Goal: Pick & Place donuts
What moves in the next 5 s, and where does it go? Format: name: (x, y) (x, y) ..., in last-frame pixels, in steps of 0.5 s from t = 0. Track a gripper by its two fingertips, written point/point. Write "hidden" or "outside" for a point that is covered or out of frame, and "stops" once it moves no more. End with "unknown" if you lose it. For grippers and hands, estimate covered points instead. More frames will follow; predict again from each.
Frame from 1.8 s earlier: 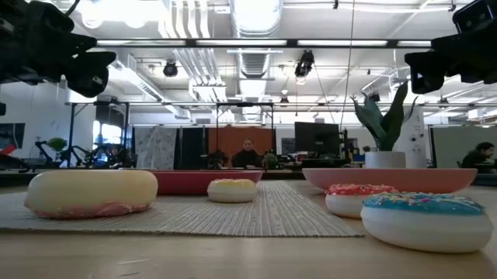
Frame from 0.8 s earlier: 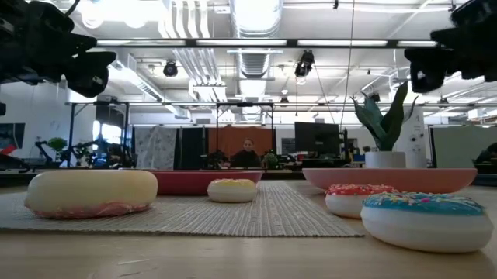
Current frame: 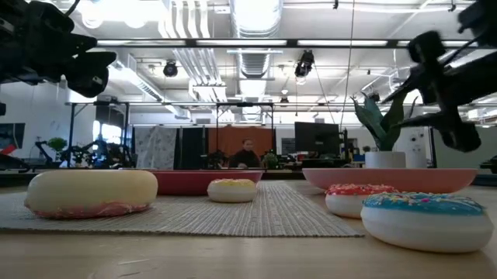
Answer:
large lavender-frosted donut: hidden hidden hidden hidden (399, 156) (397, 139) (398, 151) (398, 157) (395, 154) (393, 153) (378, 148)
robot's left gripper: (112, 64)/(98, 53) (112, 64)/(98, 53) (112, 64)/(98, 53) (112, 64)/(98, 53) (112, 64)/(98, 53) (112, 64)/(98, 53) (112, 64)/(98, 53) (118, 57)/(106, 48) (123, 25)/(115, 7) (173, 49)/(174, 35) (243, 100)/(245, 95)
robot's right gripper: (381, 109)/(390, 127) (407, 144)/(432, 149) (400, 172)/(425, 174) (404, 186)/(421, 186) (392, 141)/(393, 141) (405, 166)/(407, 167) (382, 157)/(388, 160) (394, 158)/(398, 159) (394, 158)/(398, 159) (392, 157)/(398, 160) (378, 154)/(393, 161)

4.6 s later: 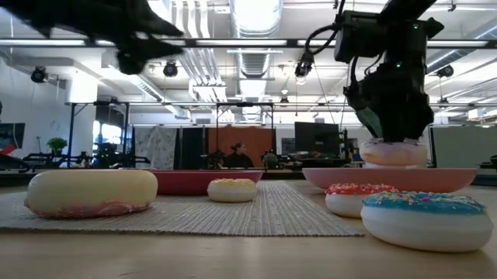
large lavender-frosted donut: (393, 153) (374, 147) (372, 150) (373, 177) stops
large chocolate-frosted donut: hidden hidden hidden hidden hidden hidden hidden hidden (179, 122) (221, 76) (270, 84)
robot's left gripper: (188, 60)/(189, 49) (263, 84)/(266, 78) (335, 112)/(342, 105) (348, 148)/(358, 144) (240, 131)/(247, 130) (153, 140)/(160, 139) (132, 161)/(137, 162) (138, 175)/(143, 176) (150, 161)/(150, 161) (224, 82)/(224, 82) (273, 89)/(273, 89)
robot's right gripper: (393, 158)/(401, 161) (373, 153)/(390, 161) (363, 150)/(381, 160) (377, 149)/(393, 157) (372, 119)/(387, 128) (359, 132)/(375, 141) (357, 133)/(374, 142) (358, 133)/(375, 142) (352, 125)/(367, 138) (286, 74)/(301, 100) (285, 74)/(302, 100)

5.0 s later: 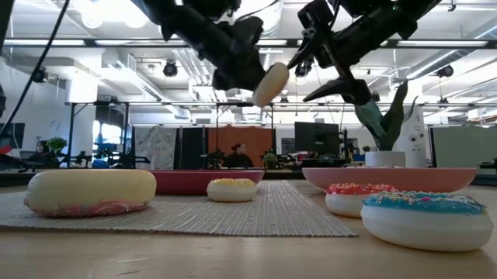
large chocolate-frosted donut: (270, 84) (279, 92) (284, 95) (287, 96) (318, 114) (361, 133) (407, 150) (452, 167) (444, 173) (441, 176) (441, 176)
light pink plate: (390, 181) (390, 181) (390, 181) (390, 181) (390, 181) (392, 180) (397, 180) (401, 180) (404, 181) stops
robot's left gripper: (273, 89)/(273, 89) (273, 102)/(273, 102) (282, 98)/(282, 98) (284, 96)/(286, 94) (278, 100)/(285, 91) (251, 96)/(256, 88) (248, 99)/(253, 91) (245, 103)/(250, 95) (222, 107)/(224, 100) (143, 108)/(128, 94) (82, 130)/(34, 127)
robot's right gripper: (285, 74)/(302, 100) (301, 73)/(319, 99) (289, 74)/(306, 100) (288, 84)/(297, 98) (311, 107)/(312, 108) (401, 102)/(402, 103) (414, 141)/(417, 145) (457, 166)/(475, 177) (428, 153)/(443, 164) (411, 136)/(421, 145) (405, 130)/(410, 139)

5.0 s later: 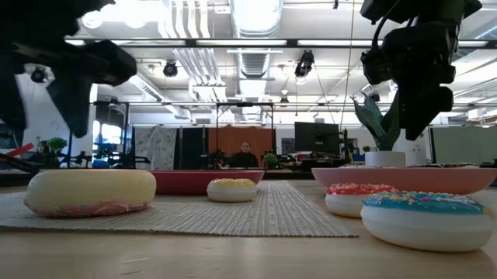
large pink-frosted donut: (91, 194) (91, 194) (96, 180) (178, 78) (240, 19) (261, 45) (270, 58) (278, 59) (283, 58) (322, 93) (370, 136)
robot's left gripper: (82, 130)/(34, 127) (91, 165)/(36, 173) (88, 182)/(66, 186) (121, 33)/(121, 31) (244, 17)/(244, 16) (261, 41)/(261, 40) (264, 51)/(264, 50) (276, 46)/(276, 45) (278, 43)/(278, 38) (256, 78)/(260, 62) (238, 91)/(241, 79)
robot's right gripper: (405, 130)/(410, 139) (405, 130)/(410, 139) (401, 127)/(404, 137) (329, 57)/(318, 66) (287, 30)/(281, 34) (290, 43)/(280, 45) (297, 52)/(287, 53) (295, 48)/(285, 51) (292, 58)/(288, 60) (363, 103)/(362, 104) (383, 136)/(387, 143)

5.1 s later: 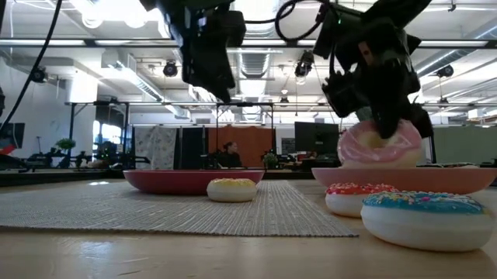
large pink-frosted donut: (380, 145) (380, 156) (380, 163) stops
robot's left gripper: (228, 97)/(232, 87) (201, 113)/(202, 106) (150, 112)/(149, 104) outside outside outside outside outside outside (65, 31)/(65, 31) (168, 13)/(168, 13)
robot's right gripper: (388, 140)/(393, 148) (386, 153)/(398, 166) (362, 123)/(364, 129) (339, 118)/(337, 122) (339, 119)/(336, 123) (334, 119)/(332, 122) (332, 119)/(331, 122) (332, 119)/(331, 122) (332, 118)/(331, 121) (257, 53)/(255, 67) outside/(217, 3)

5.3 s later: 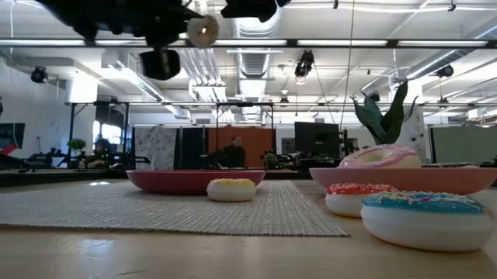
small pale pink donut: (203, 30) (226, 21) (227, 20) (234, 33) (229, 98) (228, 143) (229, 173) (228, 175) (226, 177) (225, 178) hidden
robot's left gripper: (201, 19)/(201, 19) (225, 9)/(225, 9) (226, 10)/(226, 10) (229, 26)/(229, 23) (196, 59)/(200, 43) (156, 51)/(158, 38) (143, 75)/(145, 64) (145, 77)/(141, 64) (169, 107)/(162, 98) (225, 155)/(217, 161) (228, 183)/(223, 190)
robot's right gripper: (227, 1)/(223, 13) (237, 14)/(232, 25) (237, 11)/(232, 20) (238, 21)/(237, 23) (238, 90)/(238, 91) (212, 158)/(214, 160) (235, 158)/(248, 165) (272, 124)/(275, 128) (338, 112)/(336, 118) (352, 103)/(351, 110) (354, 107)/(352, 113)

